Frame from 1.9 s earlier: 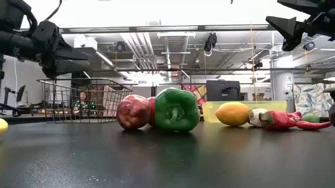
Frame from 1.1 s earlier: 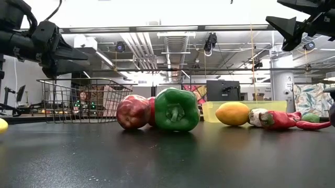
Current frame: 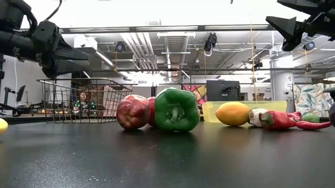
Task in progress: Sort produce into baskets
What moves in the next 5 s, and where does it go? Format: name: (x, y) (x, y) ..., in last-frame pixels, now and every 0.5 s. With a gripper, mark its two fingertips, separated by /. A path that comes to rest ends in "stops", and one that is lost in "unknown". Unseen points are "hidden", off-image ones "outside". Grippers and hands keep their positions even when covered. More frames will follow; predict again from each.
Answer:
left gripper: (87, 69)/(88, 58) (87, 69)/(88, 58) (88, 65)/(89, 53) (93, 47)/(93, 28) (109, 36)/(105, 12) (114, 38)/(118, 14) (111, 53)/(130, 37) (111, 72)/(137, 66) (115, 88)/(144, 87) (119, 94)/(148, 94) (120, 101)/(148, 101)
right gripper: (277, 1)/(265, 19) (277, 1)/(265, 19) (277, 1)/(266, 18) (273, 0)/(264, 15) (260, 0)/(252, 10) (246, 2)/(243, 12) (239, 3)/(240, 15) stops

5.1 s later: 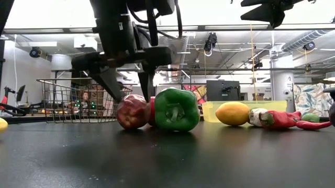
red apple: (133, 112) (133, 112) (133, 104) (132, 76) (130, 27) (113, 28) (105, 56) (96, 84) (90, 103) (89, 109) (91, 111)
left gripper: (120, 102)/(148, 102) (119, 106)/(147, 107) (119, 97)/(145, 98) (117, 67)/(143, 67) (115, 18)/(137, 15) (102, 21)/(118, 18) (96, 50)/(110, 50) (89, 79)/(102, 81) (84, 99)/(97, 102) (83, 101)/(99, 104) (92, 84)/(105, 84)

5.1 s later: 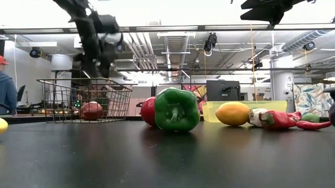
yellow mango: (232, 113) (232, 113) (232, 113) (232, 113) (232, 113) (232, 113) (232, 113) (232, 113) (225, 105) (189, 63) (164, 36)
left gripper: (95, 79)/(106, 79) (119, 45)/(124, 37) (119, 45)/(123, 35) (119, 45)/(122, 34) (119, 45)/(121, 33) (121, 44)/(123, 34) (121, 44)/(124, 34) (124, 45)/(126, 36) (128, 43)/(129, 33) (137, 29)/(134, 14) (140, 22)/(140, 6)
right gripper: (241, 7)/(240, 18) (241, 7)/(240, 18) (235, 21)/(236, 28) (230, 35)/(232, 39) (226, 55)/(230, 56) (231, 97)/(234, 96) (232, 109)/(235, 107) (230, 114)/(233, 111) (221, 108)/(224, 104) (185, 61)/(191, 59) (159, 32)/(167, 35)

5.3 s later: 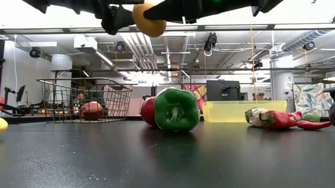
yellow mango: (149, 19) (149, 19) (145, 25) (117, 46) (97, 72) (88, 89) (83, 106) (86, 111) (88, 112) stops
left gripper: (141, 18)/(144, 2) (143, 17)/(150, 4) (139, 21)/(147, 11) (115, 42)/(122, 39) (94, 69)/(105, 68) (83, 87)/(97, 88) (79, 89)/(97, 89) (101, 70)/(109, 65) (110, 48)/(115, 40) (112, 51)/(114, 44) (114, 55)/(115, 49)
right gripper: (144, 14)/(153, 20) (144, 13)/(153, 19) (149, 17)/(159, 22) (160, 28)/(172, 32) (164, 35)/(176, 38) (166, 40)/(177, 43) (167, 42)/(178, 45) (176, 47)/(188, 50) (196, 60)/(208, 61) (196, 63)/(202, 67) (194, 66)/(198, 70)

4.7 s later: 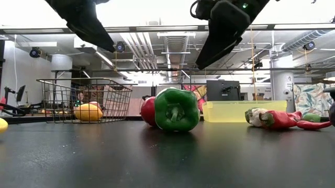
green bell pepper: (177, 110) (177, 110) (177, 110) (170, 110) (163, 110) (160, 110) (161, 110) (162, 110) (164, 108) (167, 107) (170, 105)
left gripper: (113, 52)/(114, 45) (114, 56)/(116, 52) (118, 54)/(120, 51) (120, 66)/(123, 62) (121, 77)/(125, 74) (126, 86)/(129, 83) (133, 94)/(136, 90) (140, 102)/(142, 98) (139, 98)/(141, 95) (136, 92)/(139, 89) (133, 86)/(136, 83)
right gripper: (196, 64)/(199, 69) (193, 67)/(198, 71) (194, 77)/(196, 78) (188, 90)/(191, 90) (183, 104)/(186, 102) (178, 101)/(179, 100) (175, 88)/(171, 87) (171, 75)/(163, 75) (173, 81)/(164, 79) (176, 91)/(168, 86) (178, 101)/(171, 94)

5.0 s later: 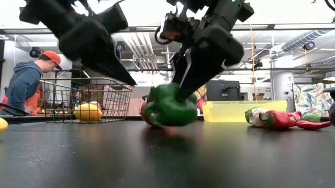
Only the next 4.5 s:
green bell pepper: (170, 105) (191, 73) (207, 65) (224, 85) (230, 98) (229, 103) (229, 108) stops
left gripper: (133, 86)/(136, 83) (112, 46)/(112, 37) (86, 42)/(88, 33) (74, 43)/(80, 37) (75, 40)/(81, 34) (77, 40)/(84, 34) (79, 40)/(86, 35) (80, 40)/(88, 35) (82, 44)/(89, 38) (86, 47)/(91, 42)
right gripper: (178, 101)/(171, 94) (197, 67)/(193, 63) (208, 62)/(213, 60) (219, 83)/(230, 80) (224, 94)/(236, 90) (221, 95)/(233, 92) (219, 96)/(231, 94) (219, 91)/(231, 89) (219, 75)/(231, 76) (222, 56)/(234, 62)

